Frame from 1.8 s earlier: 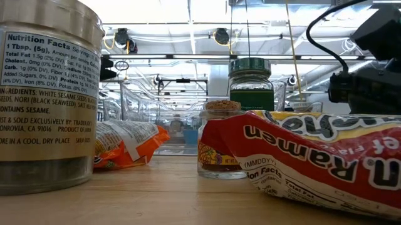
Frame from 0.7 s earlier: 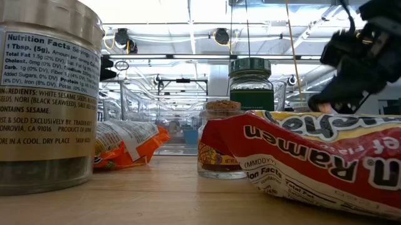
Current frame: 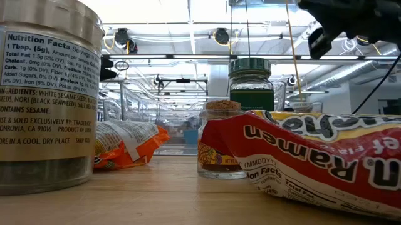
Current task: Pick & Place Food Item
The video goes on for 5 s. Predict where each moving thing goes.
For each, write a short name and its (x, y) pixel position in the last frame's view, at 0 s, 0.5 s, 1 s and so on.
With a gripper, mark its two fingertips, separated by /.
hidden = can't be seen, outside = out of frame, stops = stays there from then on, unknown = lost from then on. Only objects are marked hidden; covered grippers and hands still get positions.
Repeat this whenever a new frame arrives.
teal utensil with pink handle: hidden (212, 68) (179, 106) (175, 149) stops
grey-handled spatula: hidden hidden hidden hidden hidden hidden hidden hidden (393, 104) (365, 76) (280, 49)
right gripper: (298, 2)/(301, 6) (228, 46)/(231, 49) (189, 76)/(193, 79) (197, 91)/(204, 92) (261, 56)/(271, 59) outside outside outside outside (308, 6)/(313, 10) (265, 3)/(269, 5)

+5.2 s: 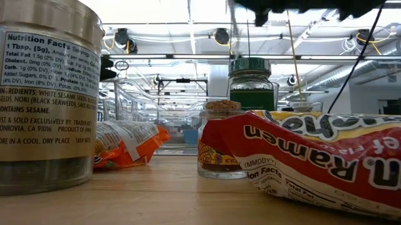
grey-handled spatula: (237, 44) (210, 94) (211, 100) (201, 136) (194, 148) stops
right gripper: (236, 1)/(239, 2) (201, 76)/(204, 77) (201, 81)/(205, 82) (208, 62)/(215, 63) outside outside outside outside outside outside outside

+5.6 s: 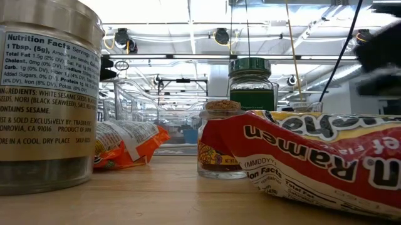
purple-tipped utensil: (382, 76) hidden hidden hidden hidden (246, 7) (217, 42) (196, 94) (191, 146) stops
right gripper: (362, 90)/(360, 83) outside outside outside outside outside (194, 71)/(199, 71) (194, 91)/(201, 86) (193, 94)/(199, 97) (206, 13)/(242, 41) (241, 58)/(224, 74)

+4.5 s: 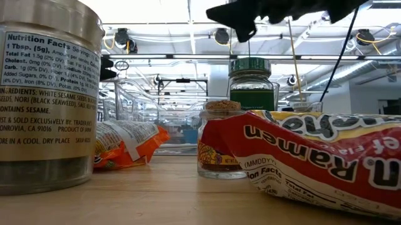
green-lidded spice jar: (251, 112) (250, 112) (252, 111) (251, 111) (251, 112) (250, 112) (249, 87) (252, 32) (253, 70) (252, 99) hidden
right gripper: (206, 13)/(242, 41) (241, 58)/(224, 74) (247, 52)/(228, 71) (236, 55)/(224, 67) (245, 62)/(236, 72) (251, 67)/(245, 76) (249, 64)/(244, 74) outside (253, 48)/(249, 50) (248, 82)/(244, 83) (246, 94)/(242, 94)

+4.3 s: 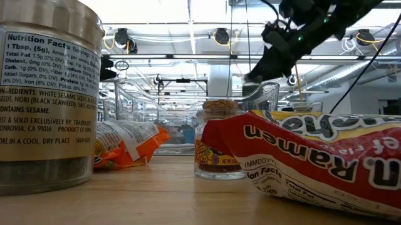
corked saffron jar: (221, 140) (221, 140) (221, 140) (221, 140) (221, 140) (221, 140) (221, 140) (221, 140) (220, 140) (214, 140) (200, 140)
red beef ramen packet: (326, 159) (326, 159) (326, 159) (326, 159) (326, 159) (326, 159) (326, 159) (326, 159) (324, 159) (316, 159) (316, 159)
right gripper: (249, 77)/(246, 79) (247, 90)/(243, 90) (244, 102)/(240, 101) (245, 111)/(238, 108) (249, 115)/(238, 110) (236, 71)/(244, 76) (240, 84)/(233, 85) (244, 96)/(222, 94) (243, 107)/(213, 102) (227, 113)/(214, 105) (213, 111)/(209, 103)

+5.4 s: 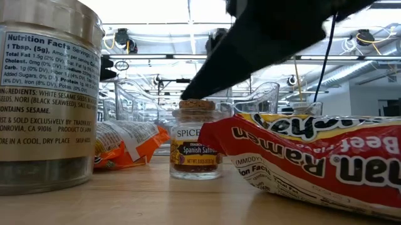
corked saffron jar: (196, 140) (205, 138) (234, 66) hidden hidden hidden hidden hidden hidden hidden hidden
right gripper: (182, 98)/(195, 94) (198, 114)/(198, 105) (232, 52)/(227, 48) (251, 45)/(247, 44) (255, 109)/(250, 106) (258, 108)/(256, 106) (260, 91)/(264, 89) (263, 74)/(271, 72) (354, 94)/(312, 98) (368, 146)/(317, 137) (360, 149)/(321, 140)

